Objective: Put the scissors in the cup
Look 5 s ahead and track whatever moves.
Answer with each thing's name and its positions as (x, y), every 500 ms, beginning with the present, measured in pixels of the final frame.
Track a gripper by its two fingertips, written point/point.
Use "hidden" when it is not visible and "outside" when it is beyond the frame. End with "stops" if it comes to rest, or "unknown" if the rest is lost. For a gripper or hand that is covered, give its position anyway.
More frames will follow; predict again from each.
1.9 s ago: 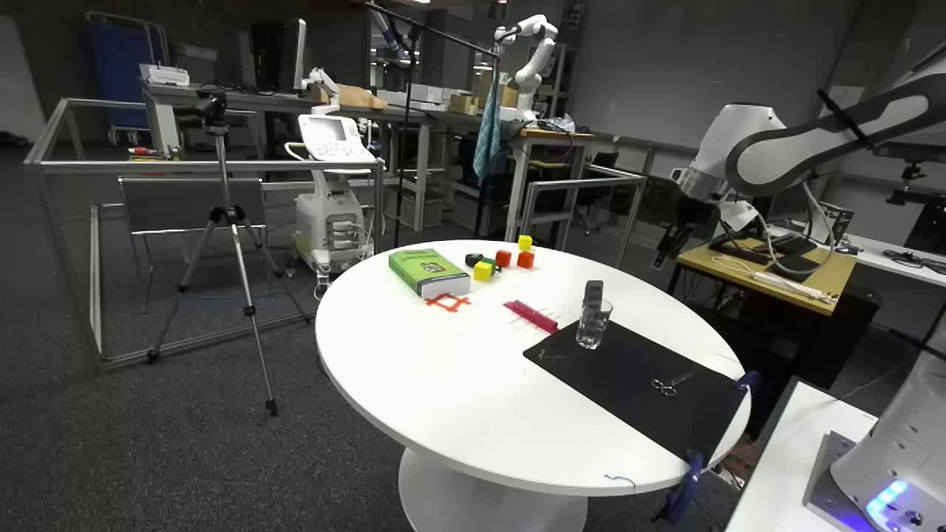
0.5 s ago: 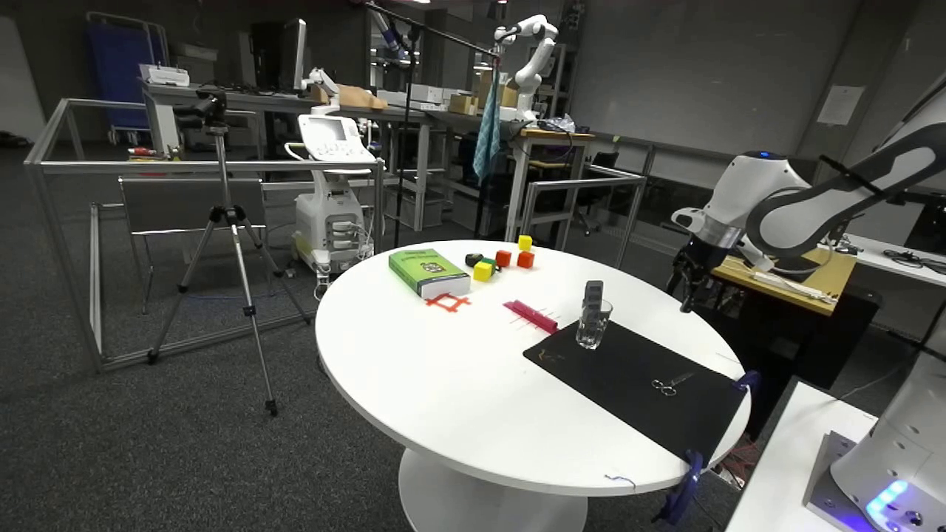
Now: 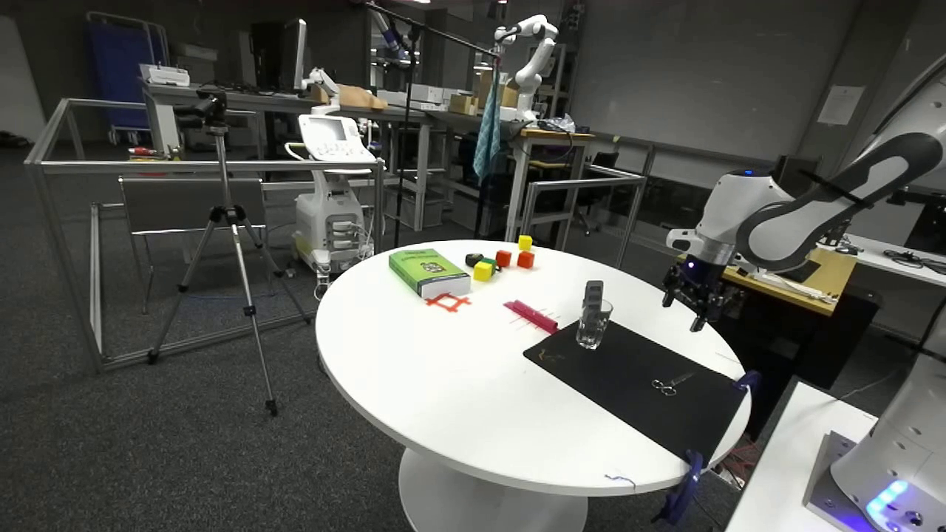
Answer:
gripper: (665, 306)/(691, 329) (665, 314)/(696, 336) (668, 343)/(707, 358) (660, 354)/(700, 367) (658, 367)/(696, 383) (660, 376)/(698, 393) (658, 373)/(695, 391) (656, 378)/(693, 396) (650, 378)/(687, 396) (651, 377)/(673, 389) (655, 379)/(662, 383)

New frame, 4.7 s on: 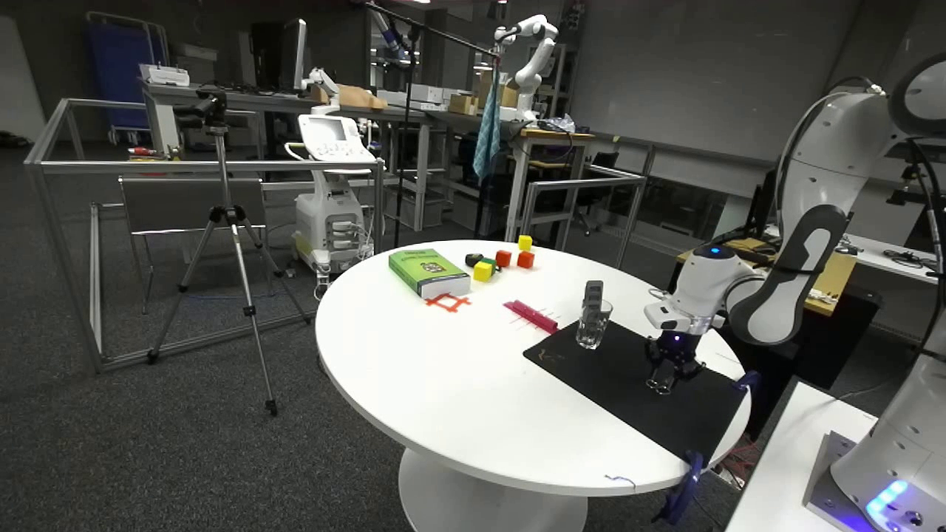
small metal scissors: (668, 383) (666, 382) (664, 357) (662, 320) (660, 283) (662, 277) (665, 279) (664, 279) (652, 273) (631, 266) (615, 280)
gripper: (653, 378)/(668, 386) (655, 379)/(662, 383) (653, 372)/(659, 376) (646, 336)/(652, 341) (655, 282)/(660, 287) (665, 263)/(670, 267) (665, 277)/(671, 281) (663, 278)/(669, 282) (657, 274)/(662, 278) (629, 262)/(634, 267) (617, 273)/(622, 277)

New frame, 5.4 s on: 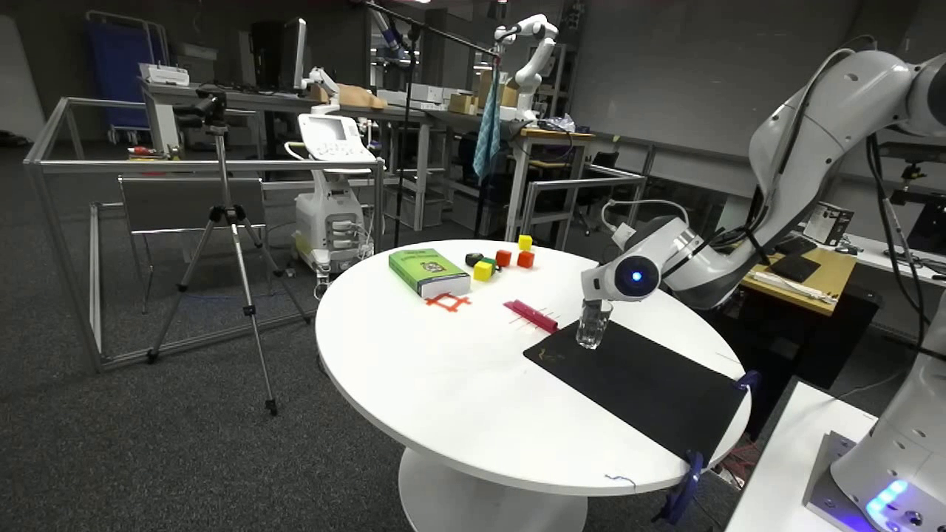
small metal scissors: (609, 291) (601, 298) (599, 300) stops
gripper: (612, 281)/(617, 285) (602, 284)/(608, 287) (597, 284)/(602, 287) (597, 284)/(603, 288) (598, 286)/(603, 290) (596, 289)/(605, 295) (588, 285)/(614, 300) (589, 283)/(618, 301) (603, 277)/(630, 301) (617, 265)/(639, 292) (636, 254)/(650, 277)

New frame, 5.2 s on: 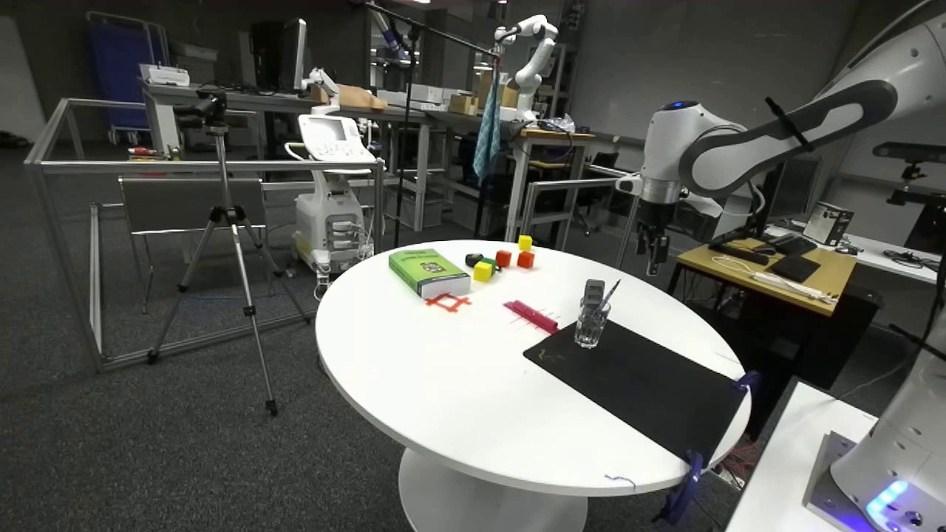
gripper: (640, 254)/(651, 273) (645, 244)/(646, 255) (635, 251)/(632, 262) (628, 255)/(625, 267) (625, 252)/(620, 265) (624, 251)/(619, 263) (615, 264)/(611, 276) (614, 270)/(611, 282) (618, 270)/(616, 284) (619, 271)/(619, 285) (622, 278)/(621, 291)

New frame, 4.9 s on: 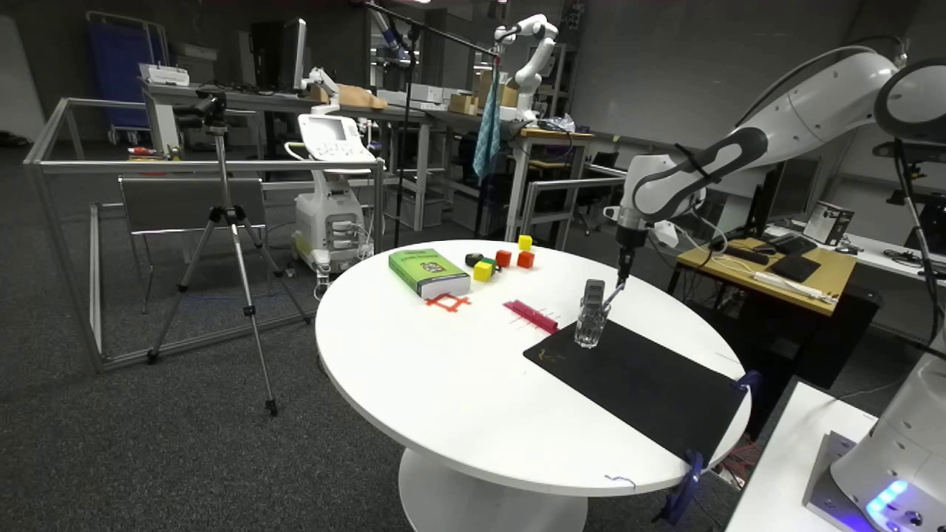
gripper: (621, 275)/(620, 289) (625, 285)/(623, 296) (627, 289)/(624, 299) (624, 293)/(618, 301) (622, 294)/(614, 300) (611, 290)/(597, 292) (605, 283)/(588, 282) (615, 271)/(598, 270) (637, 266)/(624, 269) (650, 279)/(651, 292) (632, 283)/(645, 303)

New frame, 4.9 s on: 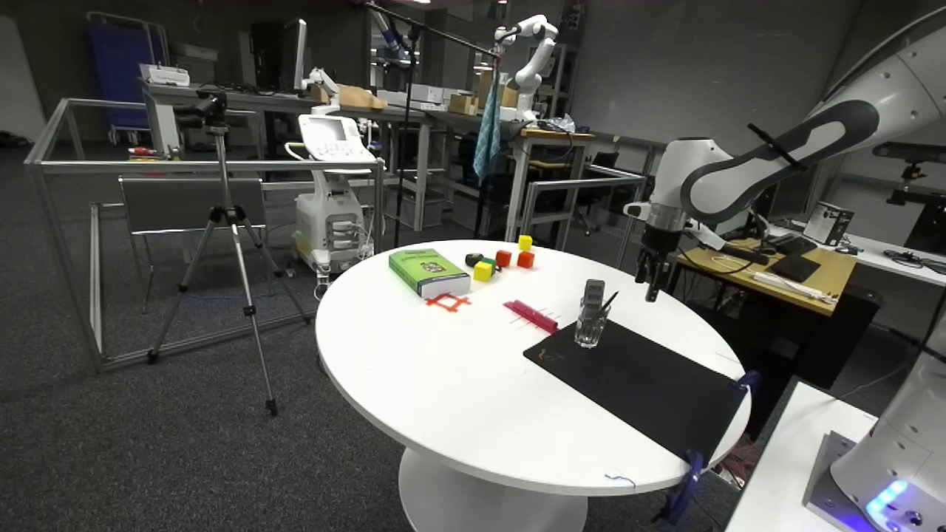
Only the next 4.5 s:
gripper: (638, 282)/(648, 301) (614, 284)/(635, 303) (595, 279)/(618, 300) (580, 269)/(600, 293) (582, 247)/(598, 274) (582, 243)/(595, 271) (591, 258)/(598, 286) (618, 265)/(617, 286) (654, 254)/(652, 268) (680, 258)/(680, 267)

